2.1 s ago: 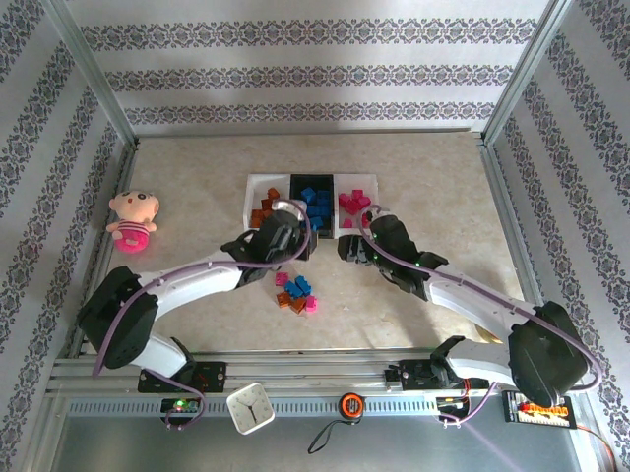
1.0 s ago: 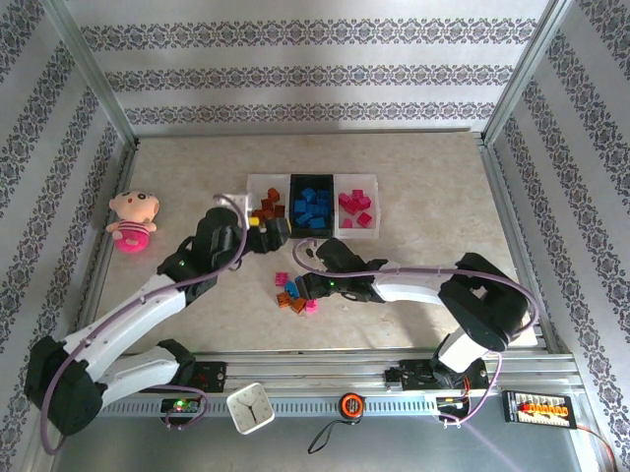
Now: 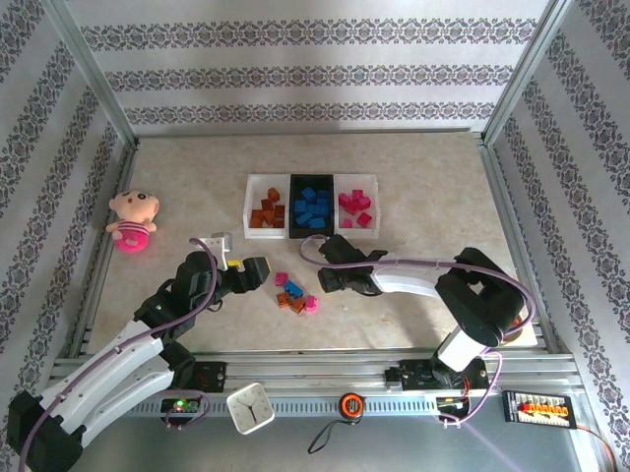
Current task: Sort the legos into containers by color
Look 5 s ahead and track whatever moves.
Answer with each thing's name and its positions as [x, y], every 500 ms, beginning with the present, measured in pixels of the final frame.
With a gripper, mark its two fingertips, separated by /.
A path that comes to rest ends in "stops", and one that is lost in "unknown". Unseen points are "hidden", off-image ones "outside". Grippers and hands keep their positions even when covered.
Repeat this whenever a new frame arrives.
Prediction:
blue lego brick: [293, 289] [293, 289] [293, 289] [293, 289] hidden hidden hidden hidden hidden [322, 210] hidden
robot's left gripper: [241, 263]/[267, 261] [240, 264]/[269, 262] [238, 269]/[267, 267] [232, 268]/[262, 266] [232, 272]/[261, 269] [232, 273]/[261, 271] [237, 281]/[264, 280] [261, 281]/[284, 282] [276, 278]/[287, 280] [330, 224]/[339, 226] [347, 198]/[364, 200]
robot's right gripper: [326, 278]/[344, 272] [313, 238]/[318, 236] [297, 203]/[319, 199] [291, 273]/[310, 261] [289, 295]/[303, 285] [297, 286]/[302, 283] [311, 211]/[316, 210] [304, 197]/[327, 194] [312, 231]/[337, 225] [360, 262]/[386, 261] [359, 274]/[386, 273]

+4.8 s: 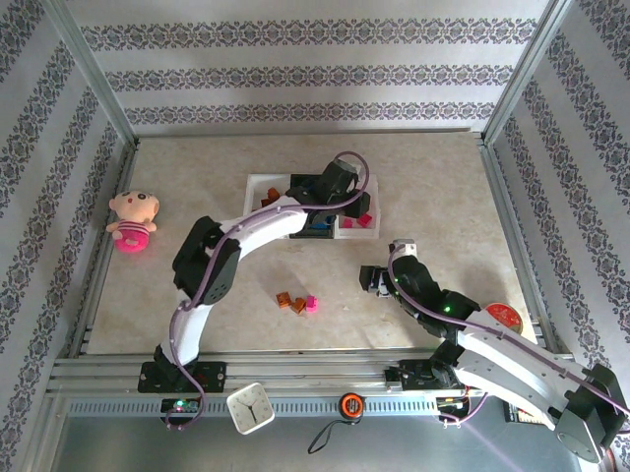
pink lego brick: [311, 304] [311, 304] hidden hidden hidden hidden hidden hidden [360, 209] stops
robot's left gripper: [356, 200]/[364, 202] [335, 191]/[357, 193] [270, 247]/[293, 250] [245, 269]/[273, 269] [243, 268]/[273, 269] [246, 274]/[275, 274] [249, 275]/[278, 277] [246, 274]/[275, 275] [245, 277]/[273, 278] [242, 277]/[271, 278] [232, 278]/[262, 278]
robot's right gripper: [365, 268]/[391, 268] [340, 290]/[365, 283] [307, 313]/[326, 299] [302, 307]/[314, 298] [311, 307]/[319, 301] [356, 223]/[366, 223] [351, 196]/[371, 197] [318, 231]/[345, 222] [294, 313]/[313, 294] [294, 309]/[300, 303] [277, 242]/[284, 237]

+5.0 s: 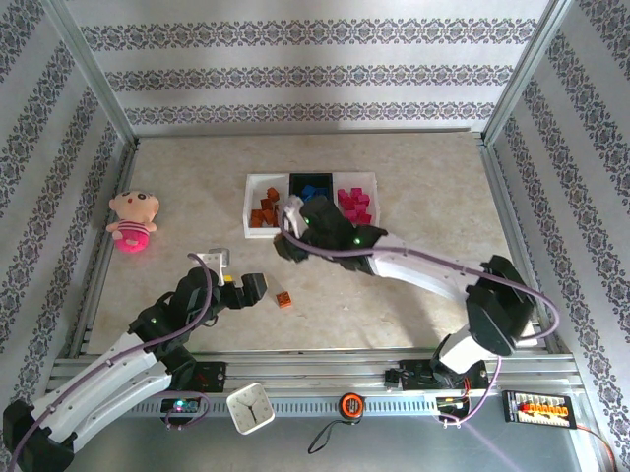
orange lego brick: [283, 299] [283, 299] hidden hidden hidden hidden hidden [276, 218] stops
robot's left gripper: [233, 278]/[263, 278] [233, 285]/[263, 284] [254, 299]/[281, 302] [275, 300]/[294, 305] [279, 292]/[297, 298] [282, 290]/[292, 294] [255, 210]/[265, 209] [256, 201]/[280, 198] [229, 190]/[264, 187] [190, 210]/[225, 211] [191, 226]/[223, 228]
robot's right gripper: [278, 243]/[285, 239] [264, 209]/[279, 205] [281, 210]/[305, 205] [321, 241]/[346, 235] [329, 249]/[354, 245] [335, 247]/[361, 243] [344, 248]/[370, 246] [349, 245]/[378, 244] [367, 234]/[402, 235] [391, 228]/[427, 235] [400, 222]/[437, 227]

